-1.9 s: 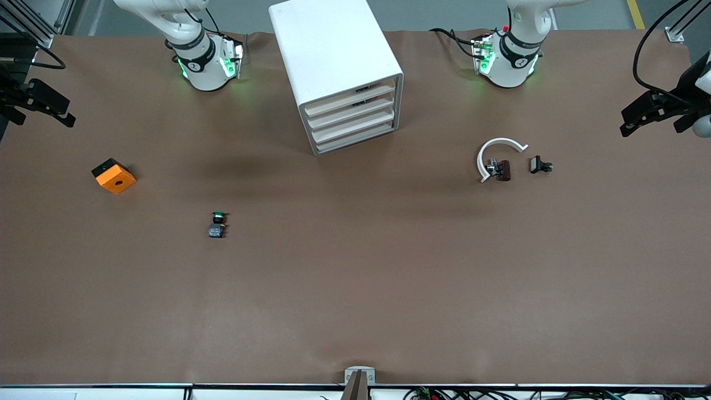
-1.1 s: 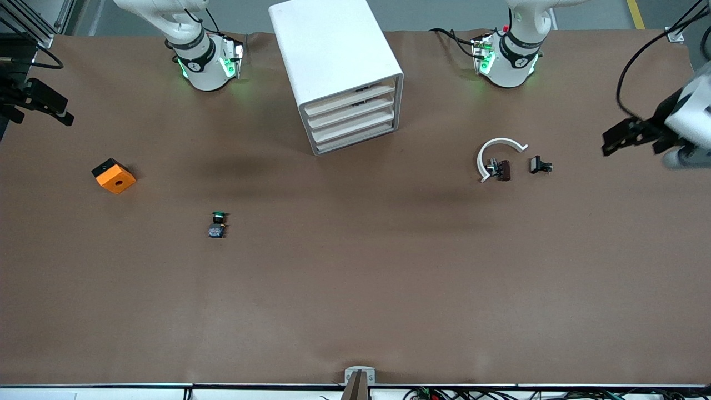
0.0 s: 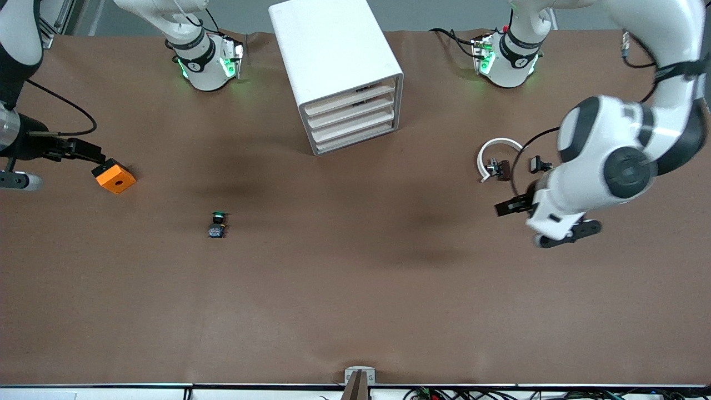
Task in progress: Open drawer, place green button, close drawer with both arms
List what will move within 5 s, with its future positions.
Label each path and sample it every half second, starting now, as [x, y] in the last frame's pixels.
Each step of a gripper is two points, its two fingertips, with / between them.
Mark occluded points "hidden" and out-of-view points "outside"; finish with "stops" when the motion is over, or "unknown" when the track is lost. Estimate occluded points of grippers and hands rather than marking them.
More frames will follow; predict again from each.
robot's left gripper: [504, 209]/[538, 199] [453, 220]/[480, 203] [408, 211]/[429, 190] [423, 195]/[444, 174] [414, 192]/[430, 168] [394, 191]/[405, 164] [378, 186]/[387, 160] [365, 170]/[370, 145] [358, 151]/[359, 129] [357, 140]/[356, 123] [352, 128]/[351, 120]
robot's right gripper: [62, 157]/[102, 159] [80, 163]/[118, 167] [109, 179]/[144, 182] [160, 193]/[191, 195] [188, 207]/[217, 209] [197, 214]/[225, 216] [199, 223]/[227, 225] [207, 228]/[227, 230] [212, 230]/[224, 231] [207, 230]/[219, 232] [204, 229]/[216, 233]

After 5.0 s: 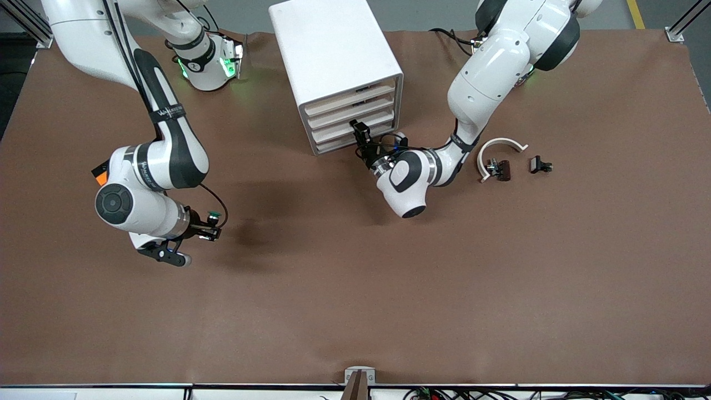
green push button: [210, 227] [211, 225] [218, 222] [226, 219] [242, 214] [270, 202] [310, 180] [342, 158] [369, 141] [374, 147] [378, 147]
white drawer: [345, 111] [346, 112] [351, 121] [356, 130] [360, 139] stops
robot's left gripper: [352, 127]/[351, 120] [351, 124]/[351, 122] [355, 134]/[354, 132] [363, 150]/[363, 148] [367, 166]/[367, 157] [379, 194]/[379, 169] [435, 233]/[435, 200] [505, 248]/[508, 210] [534, 241]/[552, 207] [570, 224]/[602, 198] [605, 196]/[645, 176]
robot's right gripper: [204, 229]/[216, 233] [205, 228]/[217, 233] [212, 226]/[224, 231] [219, 222]/[231, 229] [234, 214]/[246, 222] [259, 202]/[270, 211] [305, 171]/[313, 182] [343, 142]/[348, 154] [363, 138]/[367, 150] [365, 144]/[369, 156] [370, 143]/[373, 154]

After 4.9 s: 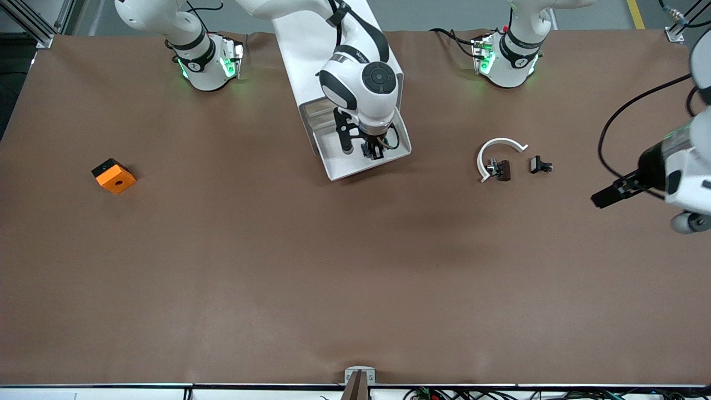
white drawer: [360, 139] [360, 139] [360, 139] [360, 139] [360, 139] [360, 139] [360, 139] [360, 139] [356, 133] [349, 118] [346, 112]
robot's left gripper: [597, 202]/[636, 181] [619, 171]/[664, 157] [603, 150]/[646, 142] [571, 151]/[615, 146] [525, 175]/[565, 172] [472, 199]/[507, 199] [415, 187]/[447, 186] [393, 181]/[423, 179] [375, 167]/[403, 163] [360, 152]/[388, 147] [348, 136]/[376, 132]
robot's right gripper: [369, 143]/[372, 155] [377, 142]/[380, 154] [380, 143]/[383, 155] [373, 132]/[385, 158] [348, 141]/[372, 160] [307, 168]/[339, 179] [230, 192]/[268, 194] [138, 191]/[180, 189] [67, 178]/[111, 175] [55, 176]/[99, 174] [48, 173]/[92, 169]

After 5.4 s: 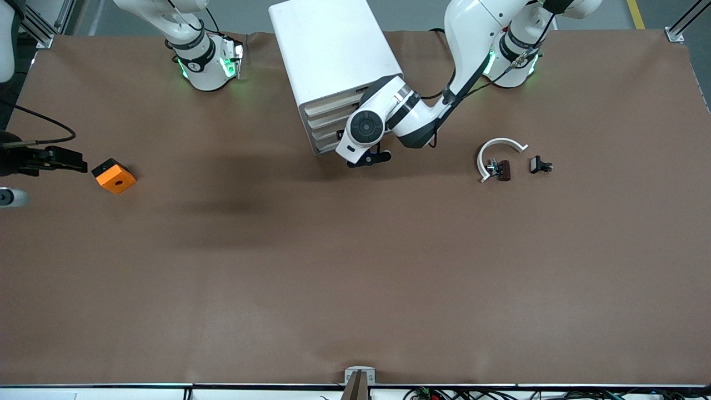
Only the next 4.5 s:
robot's left gripper: [346, 134]/[373, 128] [370, 180]/[398, 170] [430, 222]/[459, 208] [506, 233]/[539, 217] [579, 200]/[622, 188] [609, 146]/[657, 136] [621, 134]/[669, 127] [618, 132]/[666, 127] [614, 131]/[663, 128] [608, 126]/[657, 124]
robot's right gripper: [39, 171]/[84, 168] [22, 152]/[68, 149] [4, 137]/[53, 134] [4, 128]/[53, 127] [9, 127]/[57, 127] [16, 122]/[63, 122] [17, 117]/[65, 118] stops

